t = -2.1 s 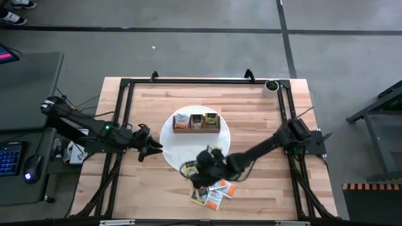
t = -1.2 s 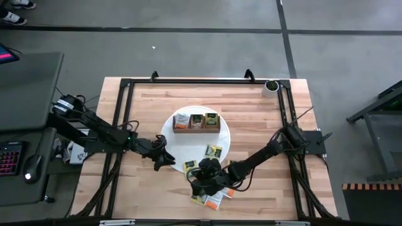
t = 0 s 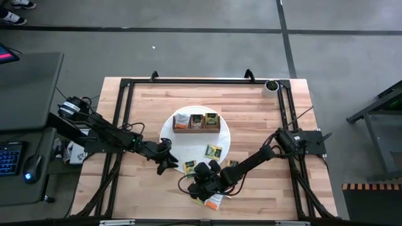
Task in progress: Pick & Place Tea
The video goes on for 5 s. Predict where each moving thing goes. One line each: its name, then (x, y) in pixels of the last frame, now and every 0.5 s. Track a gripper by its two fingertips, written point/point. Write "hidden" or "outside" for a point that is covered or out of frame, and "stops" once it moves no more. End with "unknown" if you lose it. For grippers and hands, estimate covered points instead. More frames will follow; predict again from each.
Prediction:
robot's left gripper: (178, 162)/(179, 167) (178, 162)/(179, 167) (178, 162)/(179, 167) (180, 162)/(180, 166) (184, 160)/(185, 163) (186, 168)/(188, 171) (188, 167)/(189, 171) (187, 166)/(188, 169) stops

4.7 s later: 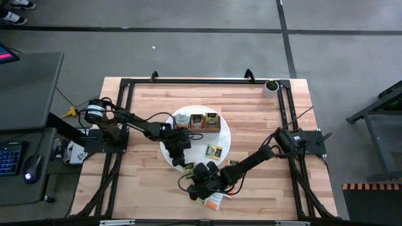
dark tea packet: (192, 174) (192, 173) (200, 170) (203, 149) (206, 127) hidden hidden hidden hidden (197, 121) (197, 121)
robot's left gripper: (185, 167)/(185, 167) (185, 167)/(185, 167) (190, 164)/(190, 164) (194, 146)/(194, 146) (193, 132)/(193, 132) (192, 129)/(192, 129) (194, 129)/(194, 129) (194, 129)/(194, 129) (194, 129)/(194, 129) (189, 118)/(188, 126) (173, 105)/(175, 113)
robot's right gripper: (191, 178)/(191, 178) (191, 170)/(191, 170) (198, 157)/(198, 157) (212, 142)/(212, 142) (208, 136)/(209, 134) (205, 134)/(208, 127) (202, 133)/(206, 125) (203, 131)/(204, 129) (203, 131)/(203, 131) (210, 130)/(210, 130) (216, 128)/(216, 128)

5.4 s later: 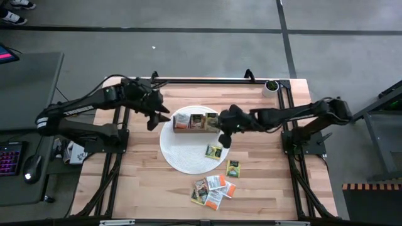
robot's left gripper: (169, 112)/(170, 119) (173, 117)/(173, 124) (175, 115)/(175, 121) (175, 114)/(176, 121) (177, 113)/(177, 119) (176, 113)/(177, 119) (177, 111)/(178, 117) (189, 127)/(189, 135) (206, 141)/(204, 149) (210, 145)/(209, 153) (211, 147)/(209, 155)
robot's right gripper: (215, 126)/(215, 126) (217, 115)/(217, 115) (214, 117)/(214, 117) (214, 117)/(214, 117) (214, 120)/(214, 120) (214, 119)/(214, 118) (213, 118)/(215, 112) (222, 113)/(224, 109) (230, 130)/(231, 125) (228, 146)/(230, 142) (228, 149)/(230, 146)

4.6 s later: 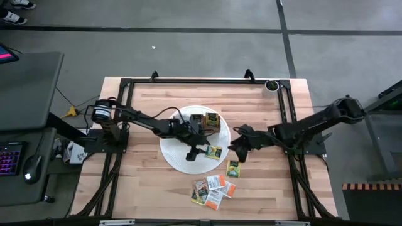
robot's right gripper: (227, 148)/(230, 144) (227, 149)/(230, 146) (227, 149)/(229, 145) (227, 148)/(229, 144) (227, 147)/(230, 145) (222, 149)/(225, 148) (221, 152)/(225, 152) (219, 148)/(223, 149) (210, 150)/(214, 150) (211, 151)/(213, 151) (212, 153)/(213, 153)

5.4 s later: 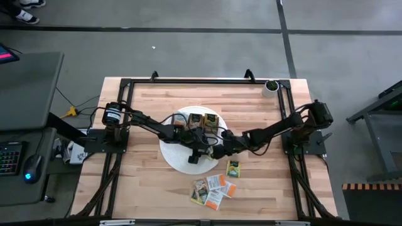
yellow-green tea packet: (213, 153) (215, 151) (217, 150) (219, 149) (219, 149) (220, 149) (221, 149) (218, 153) stops
robot's right gripper: (213, 154)/(215, 154) (214, 154)/(214, 154) (220, 151)/(220, 150) (224, 150)/(224, 150) (224, 150)/(224, 150) (225, 150)/(225, 150) (224, 150)/(225, 149) (224, 149)/(224, 149) (223, 151)/(225, 150) stops

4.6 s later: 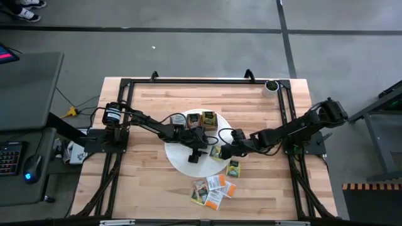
yellow-green tea packet: (217, 153) (217, 153) (215, 154) (215, 154) (214, 153) (214, 153) (222, 148) (232, 139) (235, 131) (228, 118) (219, 108)
robot's left gripper: (206, 147)/(205, 154) (207, 146)/(205, 154) (207, 146)/(205, 154) (207, 146)/(205, 154) (207, 146)/(205, 154) (207, 145)/(205, 153) (210, 146)/(208, 154) (217, 139)/(215, 147) (199, 112)/(198, 119) (182, 101)/(181, 108) (176, 108)/(175, 115)
robot's right gripper: (222, 152)/(227, 150) (220, 155)/(226, 154) (218, 155)/(223, 154) (218, 153)/(222, 153) (217, 151)/(219, 151) (217, 152)/(217, 152) (223, 146)/(223, 146) (238, 136)/(238, 136) (241, 133)/(241, 133) (233, 114)/(233, 114) (221, 101)/(221, 101)

